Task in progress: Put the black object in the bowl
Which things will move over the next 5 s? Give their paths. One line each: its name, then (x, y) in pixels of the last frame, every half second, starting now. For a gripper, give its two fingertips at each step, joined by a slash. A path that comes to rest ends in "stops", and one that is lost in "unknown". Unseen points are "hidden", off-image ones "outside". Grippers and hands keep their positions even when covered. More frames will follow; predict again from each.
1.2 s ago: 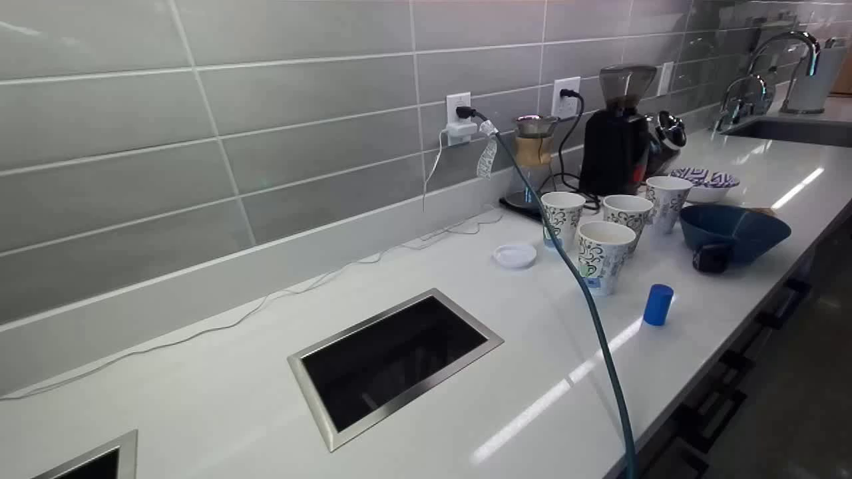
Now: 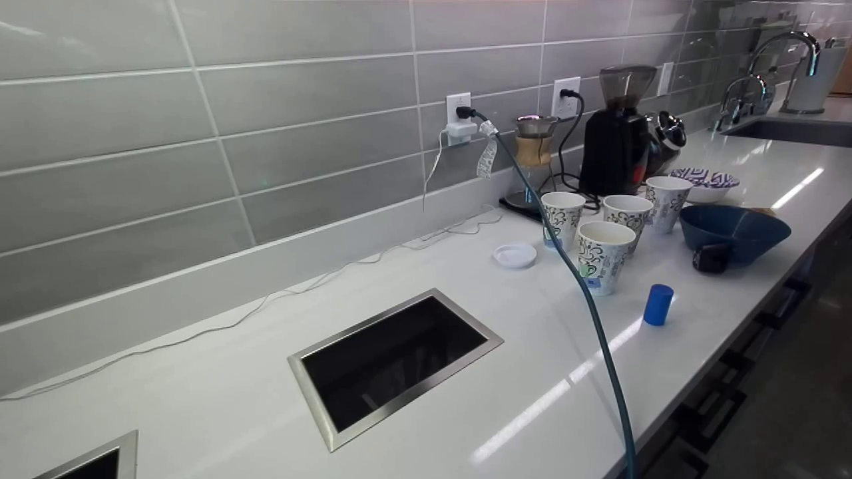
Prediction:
small black object: (712, 258) (712, 258) (712, 258) (712, 258) (712, 258) (712, 258) (704, 255) (702, 244) (715, 220) (750, 185) (751, 197)
gripper: outside outside/(804, 224) (832, 241)/(758, 238) (785, 249)/(721, 241) (754, 259)/(697, 250) (729, 262)/(678, 251) (707, 260)/(684, 255) (704, 253)/(685, 249) (716, 225)/(696, 220) (761, 187)/(741, 182) (756, 206)/(737, 200)

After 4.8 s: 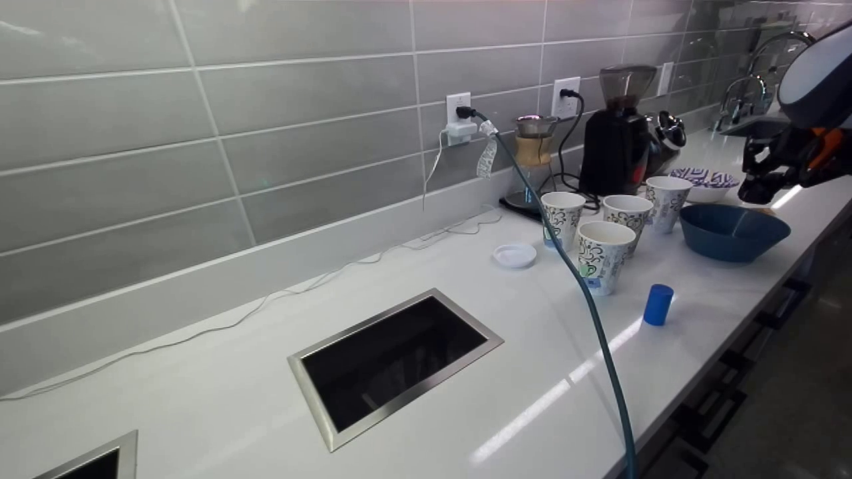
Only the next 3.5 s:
small black object: (759, 189) (740, 210) (739, 221) (736, 225) (734, 228) stops
gripper: (765, 193)/(746, 188) (743, 215)/(726, 211) (744, 222)/(728, 218) (749, 214)/(711, 205) (766, 195)/(713, 186) (777, 187)/(713, 174) (828, 146)/(740, 147) outside/(823, 113)

